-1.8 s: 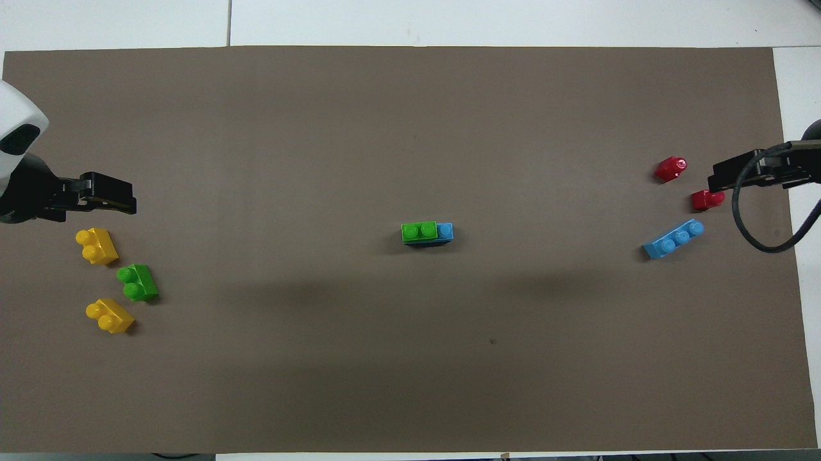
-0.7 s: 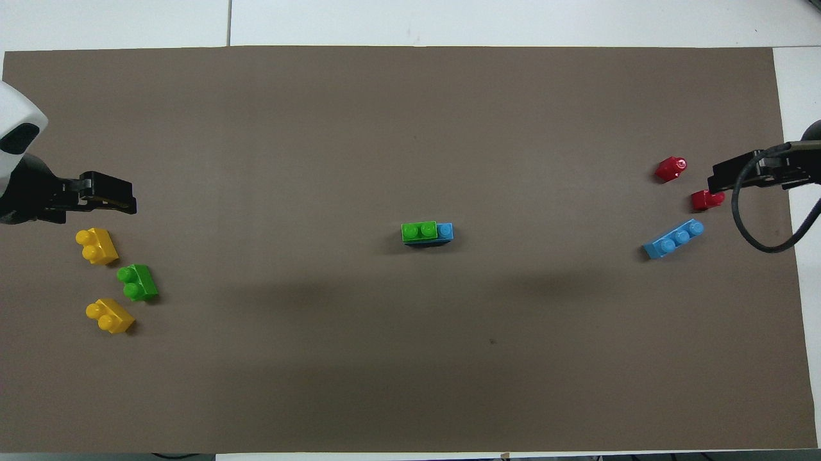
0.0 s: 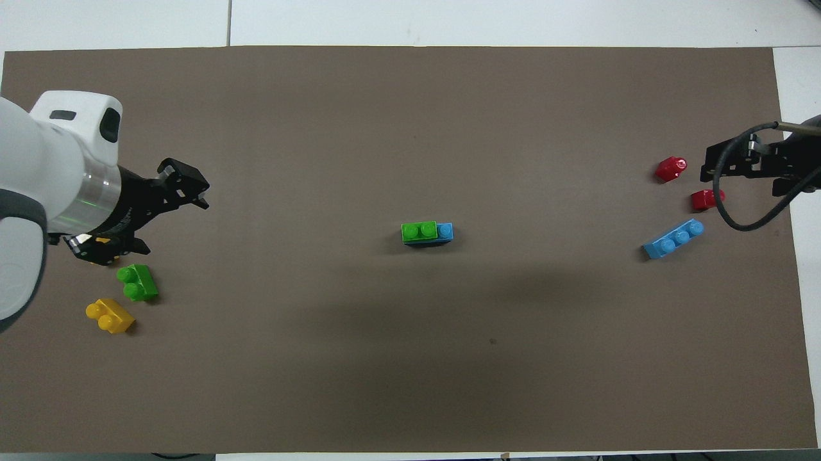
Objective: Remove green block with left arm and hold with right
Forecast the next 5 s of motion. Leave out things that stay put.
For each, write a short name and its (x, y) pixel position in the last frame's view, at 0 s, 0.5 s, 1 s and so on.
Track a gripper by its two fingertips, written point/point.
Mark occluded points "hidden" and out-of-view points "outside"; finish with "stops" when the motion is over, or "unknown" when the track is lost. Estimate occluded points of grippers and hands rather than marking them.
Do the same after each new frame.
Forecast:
robot's left gripper: (202, 202)/(148, 245) (269, 206)/(245, 266) (304, 211)/(292, 274) (344, 212)/(346, 272) (386, 221)/(392, 275) (395, 217)/(404, 267) (407, 212)/(418, 259) (406, 205)/(417, 251) stops
robot's right gripper: (774, 187)/(706, 173) (706, 210)/(663, 161) (607, 213)/(594, 151) (540, 205)/(535, 148) (505, 229)/(497, 178) (488, 248)/(480, 200) (476, 250)/(469, 204) (462, 250)/(456, 206) (449, 252)/(444, 208) (446, 241)/(444, 213) (445, 235)/(443, 219)

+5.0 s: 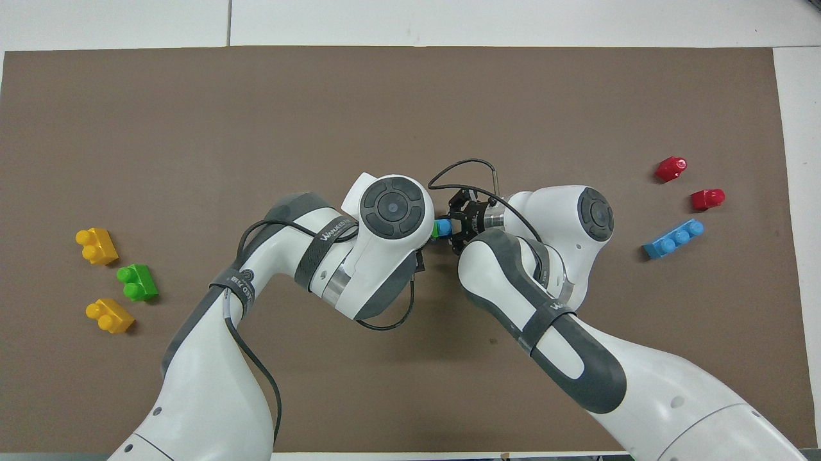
green block: (422, 230) hidden hidden (391, 207) (359, 202) (300, 194) (233, 199) (189, 212) (153, 223) stops
long blue block: (427, 229) (424, 227) (423, 224) (424, 224) (450, 208) (503, 185) (590, 187) (609, 195) (627, 201) (635, 204) (642, 205)
robot's left gripper: (403, 207)/(413, 252) (404, 216)/(411, 244) (404, 219)/(408, 236) (393, 209)/(397, 226) (356, 195)/(359, 213) (290, 182)/(289, 199) (223, 188)/(215, 203) (179, 202)/(167, 215) (151, 208)/(137, 219) stops
robot's right gripper: (445, 235)/(443, 219) (441, 233)/(440, 217) (441, 231)/(440, 215) (441, 229)/(440, 213) (441, 219)/(439, 203) (521, 186)/(518, 168) (609, 188)/(605, 171) (641, 197)/(637, 181) (641, 203)/(636, 187) (649, 205)/(645, 190) (657, 206)/(652, 190)

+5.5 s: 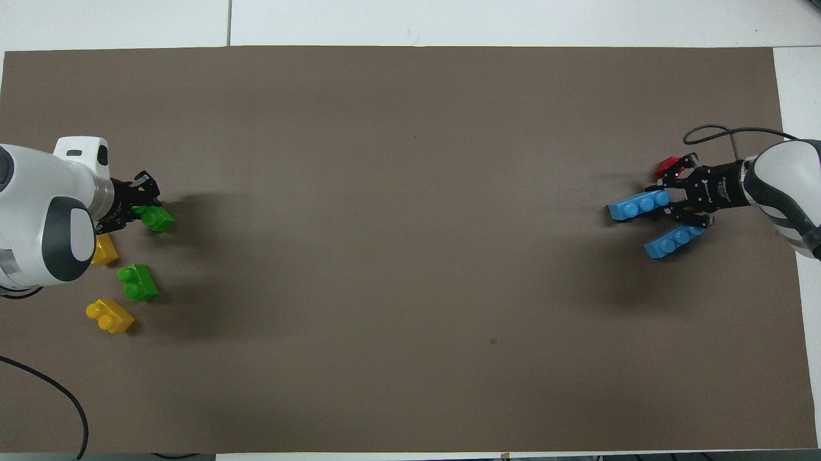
robot's left gripper: (153, 202)/(141, 213) (156, 199)/(138, 216) (159, 189)/(125, 220) (139, 180)/(101, 213) (128, 173)/(80, 203) (99, 186)/(37, 200) (98, 216)/(28, 223) (92, 218)/(21, 226) (81, 220)/(7, 228) stops
robot's right gripper: (653, 205)/(648, 190) (660, 206)/(651, 175) (691, 197)/(676, 150) (736, 181)/(696, 144) (801, 185)/(736, 168) outside/(751, 198) outside/(752, 210) stops

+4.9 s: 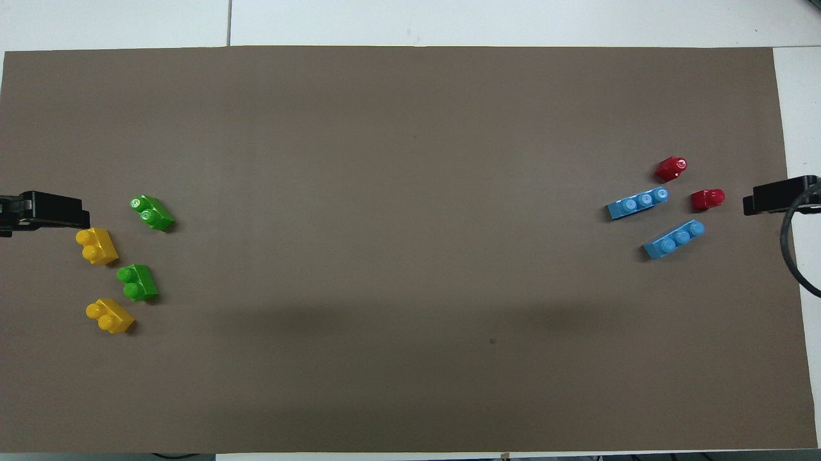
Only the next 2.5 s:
robot's left gripper: (80, 219)/(7, 228) (79, 218)/(5, 226) (94, 213)/(22, 220) (99, 209)/(29, 216) (93, 203)/(21, 210) (85, 197)/(12, 204)

